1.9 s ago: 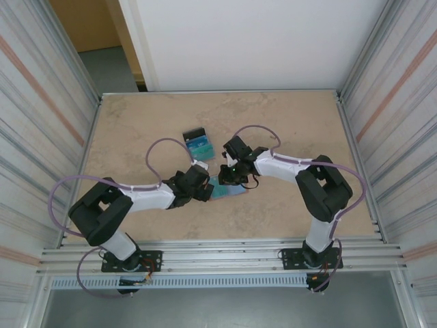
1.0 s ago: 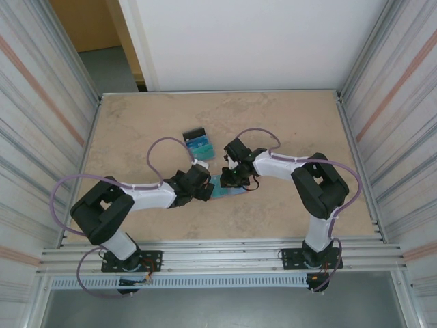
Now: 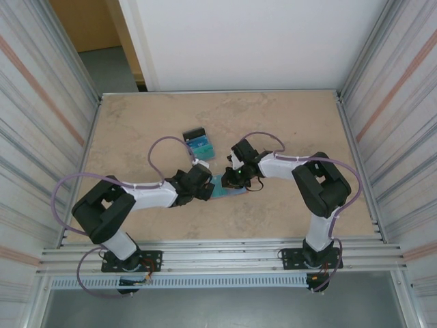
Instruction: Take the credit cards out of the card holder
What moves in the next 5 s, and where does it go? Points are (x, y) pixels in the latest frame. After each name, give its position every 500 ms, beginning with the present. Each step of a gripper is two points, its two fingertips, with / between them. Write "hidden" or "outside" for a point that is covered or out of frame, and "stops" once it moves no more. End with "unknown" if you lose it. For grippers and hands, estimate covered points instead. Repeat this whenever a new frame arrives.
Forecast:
teal credit card: (218, 187) (218, 186) (219, 185) (221, 184) (223, 183) (225, 183) (225, 182) (224, 182) (224, 181) (230, 179) (236, 174)
robot's left gripper: (187, 177)/(209, 186) (187, 176)/(208, 186) (187, 176)/(208, 186) (186, 177)/(207, 186) (192, 168)/(214, 178) (196, 170)/(217, 181) (196, 171)/(217, 182) (196, 171)/(217, 182) (196, 171)/(217, 182) (196, 172)/(217, 182) (190, 170)/(212, 180)
robot's right gripper: (221, 185)/(224, 185) (222, 185)/(223, 185) (225, 182)/(226, 183) (228, 181)/(229, 181) (229, 181)/(229, 181) (229, 181)/(230, 181) (231, 181)/(232, 181) (226, 179)/(228, 180) (227, 179)/(227, 180) (233, 177)/(233, 178) (239, 174)/(239, 174)

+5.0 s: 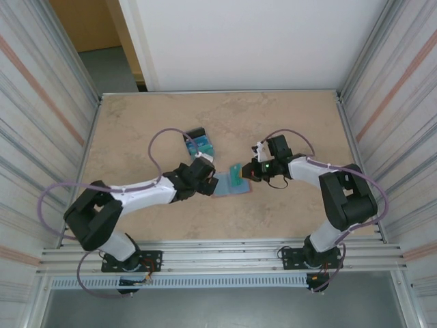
teal credit card: (236, 174) (232, 171) (228, 175) (225, 180) (219, 177) (210, 166) (209, 158) (209, 157) (214, 163) (219, 170) (220, 172)
robot's left gripper: (190, 170)/(212, 180) (187, 157)/(211, 167) (198, 155)/(212, 168) (218, 169)/(220, 176) (221, 176)/(221, 177) (207, 165)/(207, 166) (204, 155)/(204, 155) (204, 153)/(204, 153) (199, 148)/(207, 157) (213, 162)/(217, 172) (216, 166)/(219, 174)
robot's right gripper: (239, 174)/(239, 174) (238, 170)/(238, 170) (226, 174)/(226, 174) (224, 178)/(224, 178) (227, 174)/(229, 171) (231, 166)/(236, 162) (217, 160)/(220, 156) (215, 156)/(215, 156) (219, 161)/(219, 161) (222, 170)/(223, 170) (223, 173)/(223, 172)

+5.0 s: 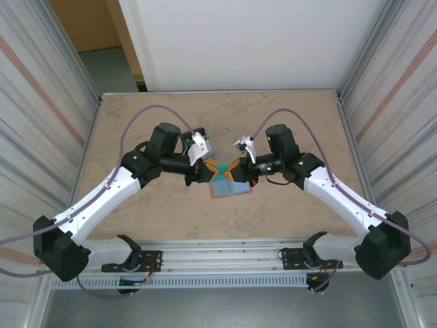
teal credit card: (220, 172) (214, 166) (203, 153) stops
robot's left gripper: (217, 169)/(218, 173) (214, 165)/(214, 165) (200, 145)/(200, 146) (204, 142)/(204, 142) (204, 144)/(204, 144) (204, 145)/(204, 145) (203, 146)/(205, 149) (201, 138)/(204, 144) (177, 138)/(196, 156) (157, 155)/(182, 163) (157, 157)/(182, 163)
robot's right gripper: (223, 172)/(223, 172) (223, 173)/(227, 164) (227, 166)/(241, 154) (231, 162)/(248, 153) (231, 163)/(249, 153) (231, 163)/(249, 153) (231, 163)/(249, 153) (229, 166)/(245, 158) (217, 180)/(234, 173) (207, 186)/(221, 179) (212, 190)/(224, 184)

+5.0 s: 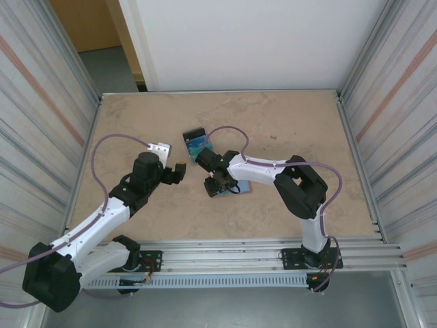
pink card holder with clear sleeves: (230, 184) (230, 184) (231, 183) (231, 183) (232, 184) (233, 184) (238, 180) stops
teal credit card: (221, 184) (221, 184) (221, 184) (221, 185) (222, 186) (223, 187) (229, 182) stops
robot's left gripper: (157, 157)/(181, 163) (157, 157)/(182, 163) (158, 157)/(182, 164) (159, 157)/(183, 164) (164, 159)/(188, 167) (164, 157)/(188, 165) (163, 157)/(187, 165) (166, 157)/(190, 166) (179, 162)/(202, 173) (194, 166)/(216, 177) (200, 167)/(221, 178)
robot's right gripper: (211, 189)/(224, 184) (214, 188)/(224, 183) (212, 189)/(225, 183) (214, 188)/(222, 185) (212, 192)/(217, 190) (219, 188)/(226, 185) (226, 178)/(235, 175) (239, 176)/(248, 174) (254, 177)/(261, 177) (244, 170)/(248, 170) (233, 174)/(237, 174)

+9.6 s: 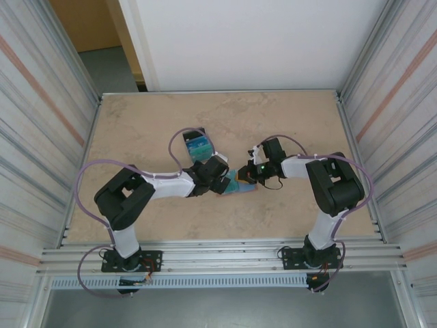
teal credit card: (231, 180) (232, 180) (233, 180) (232, 180) (232, 179) (231, 179) (232, 179) (233, 180) (233, 179) (235, 178) (239, 176)
robot's right gripper: (235, 177)/(236, 177) (237, 176)/(238, 176) (237, 175)/(238, 176) (237, 175)/(238, 175) (235, 173)/(236, 174) (234, 175)/(235, 176) (237, 172)/(238, 173) (237, 173)/(240, 175) (236, 176)/(238, 177) (238, 177)/(238, 177) (245, 171)/(246, 171)

